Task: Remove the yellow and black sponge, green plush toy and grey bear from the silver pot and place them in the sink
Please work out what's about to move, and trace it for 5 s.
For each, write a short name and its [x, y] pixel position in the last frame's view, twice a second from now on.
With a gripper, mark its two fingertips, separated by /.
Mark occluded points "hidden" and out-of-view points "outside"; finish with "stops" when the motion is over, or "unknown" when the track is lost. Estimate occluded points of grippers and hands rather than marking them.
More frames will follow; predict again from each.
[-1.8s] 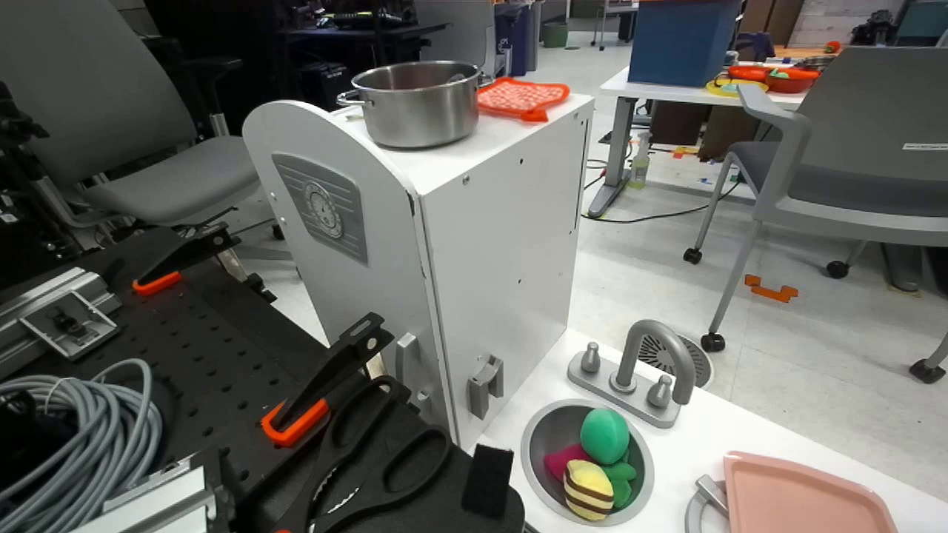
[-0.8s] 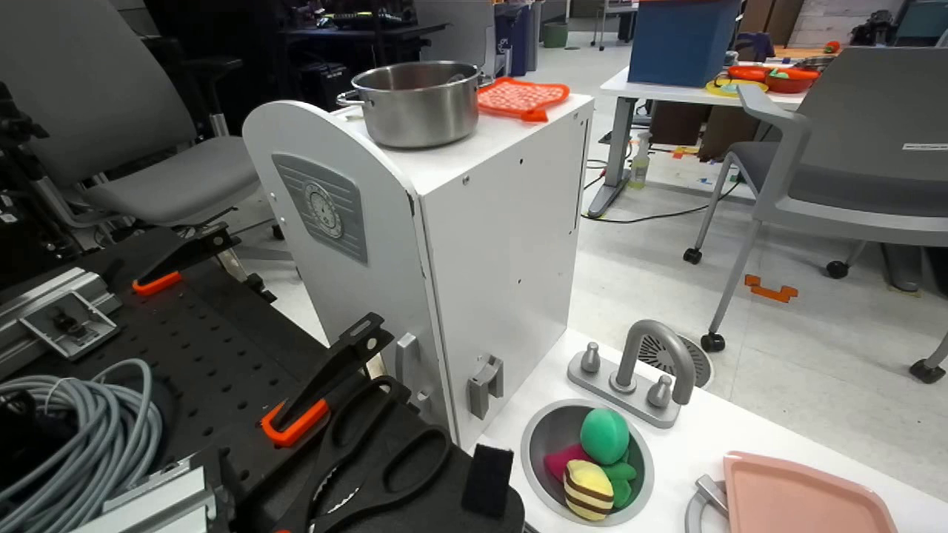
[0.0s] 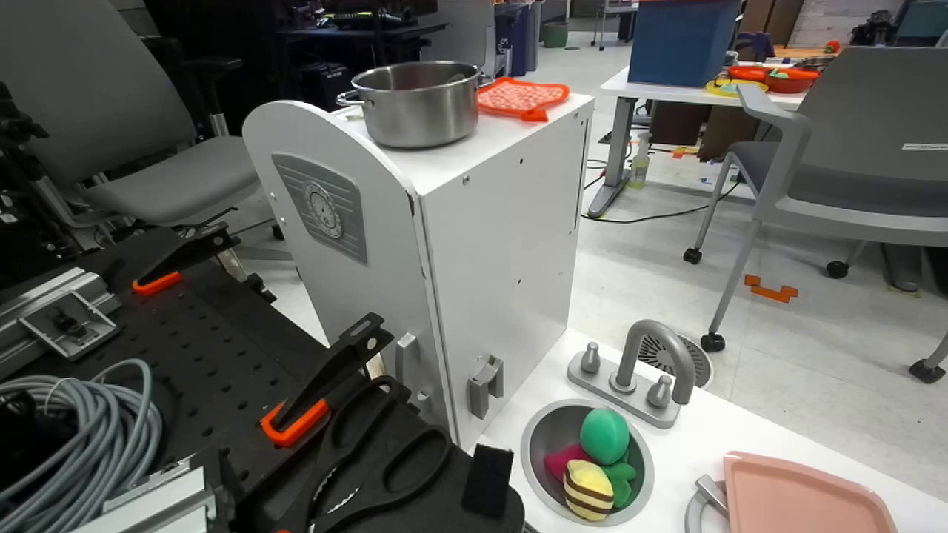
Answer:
black robot gripper: [353, 10]/[427, 13] [358, 16]/[432, 19] [361, 22]/[435, 25] [364, 29]/[438, 30] [364, 38]/[439, 40] [360, 47]/[436, 49] [362, 47]/[438, 50] [366, 47]/[440, 50] [373, 48]/[447, 51] [377, 59]/[451, 65] [379, 65]/[452, 74]

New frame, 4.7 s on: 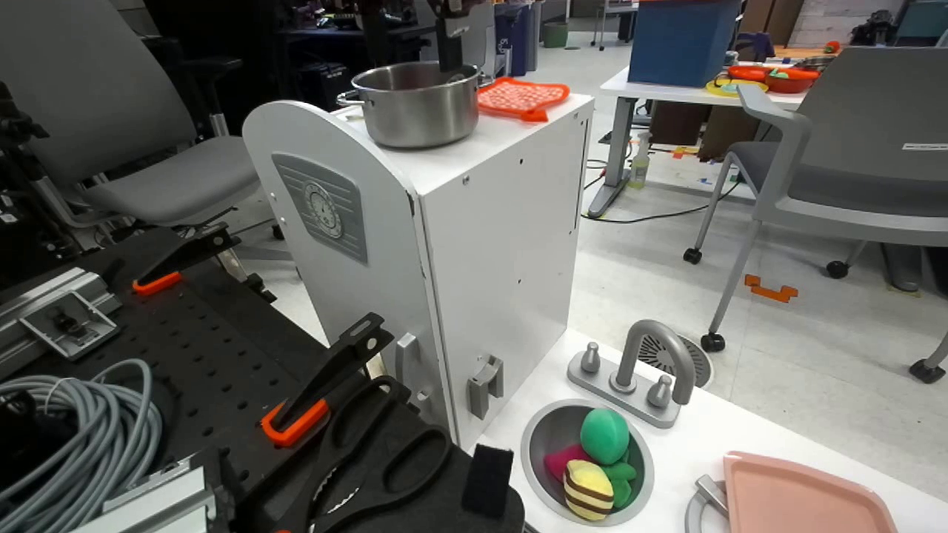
black robot gripper: [378, 64]/[452, 71] [379, 66]/[452, 76] [381, 69]/[451, 81] [383, 72]/[450, 86] [389, 76]/[447, 87] [395, 79]/[443, 89] [401, 83]/[440, 90] [391, 74]/[453, 83] [385, 68]/[461, 78] [394, 74]/[451, 83] [410, 83]/[433, 88]

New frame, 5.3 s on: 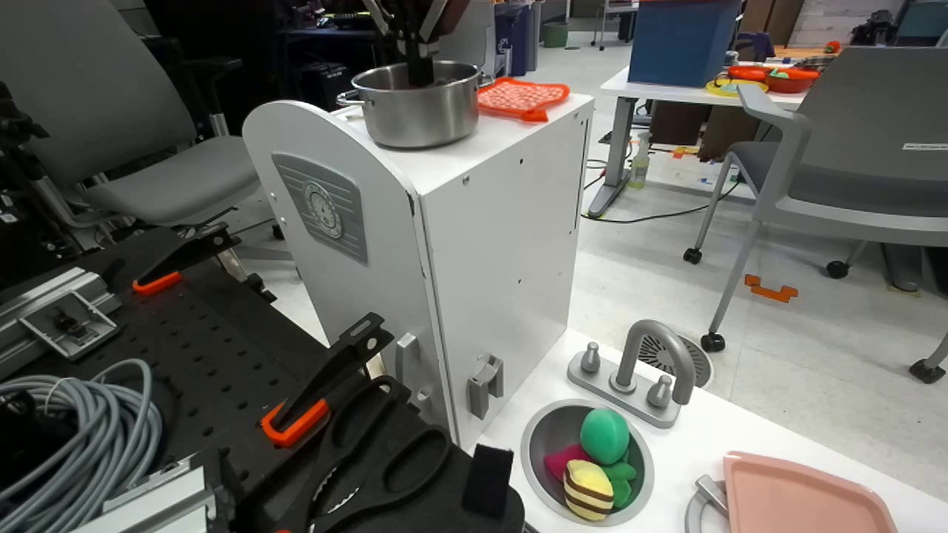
black robot gripper: [416, 86]/[425, 87] [406, 82]/[446, 87] [391, 68]/[468, 78] [392, 70]/[469, 80] [392, 73]/[469, 82] [393, 73]/[470, 81] [394, 68]/[471, 77] [392, 59]/[468, 62] [391, 61]/[467, 66] [393, 83]/[469, 90] [399, 101]/[468, 109]

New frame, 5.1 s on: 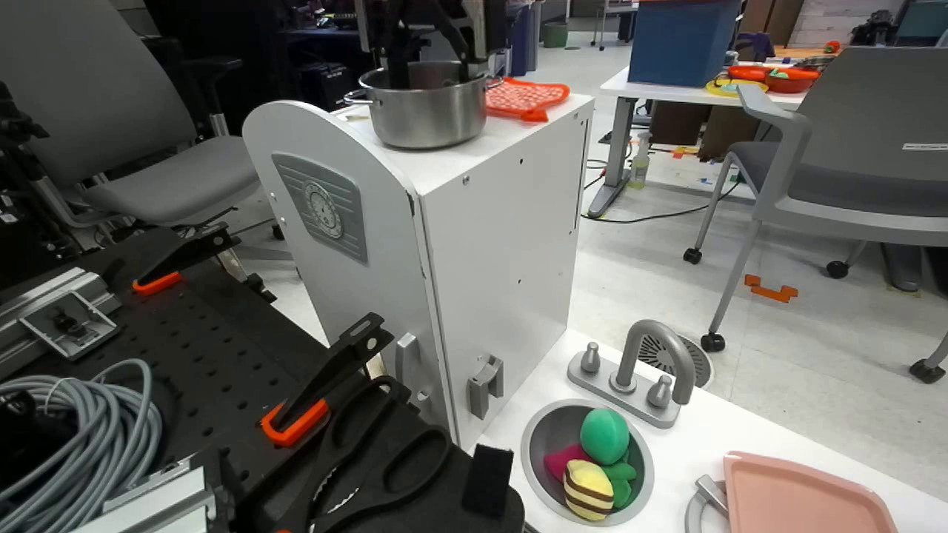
grey plush bear: hidden hidden hidden hidden [450, 60] [465, 40] [481, 20] [519, 22] [576, 90] [571, 278] [558, 442]
black robot gripper: [400, 104]/[468, 111] [420, 111]/[442, 115] [426, 109]/[435, 110] [437, 84]/[445, 85] [452, 51]/[461, 53] [464, 32]/[473, 34] [476, 13]/[485, 15] [517, 16]/[527, 17] [580, 48]/[605, 50] [557, 76]/[628, 76] [508, 61]/[612, 55]

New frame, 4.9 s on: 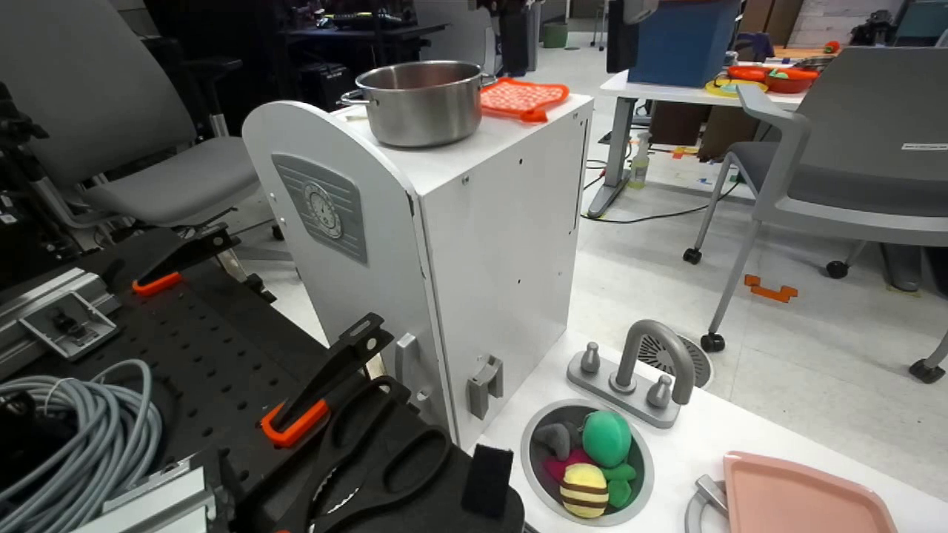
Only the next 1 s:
black robot gripper: [515, 76]/[619, 71] [488, 21]/[592, 12] outside

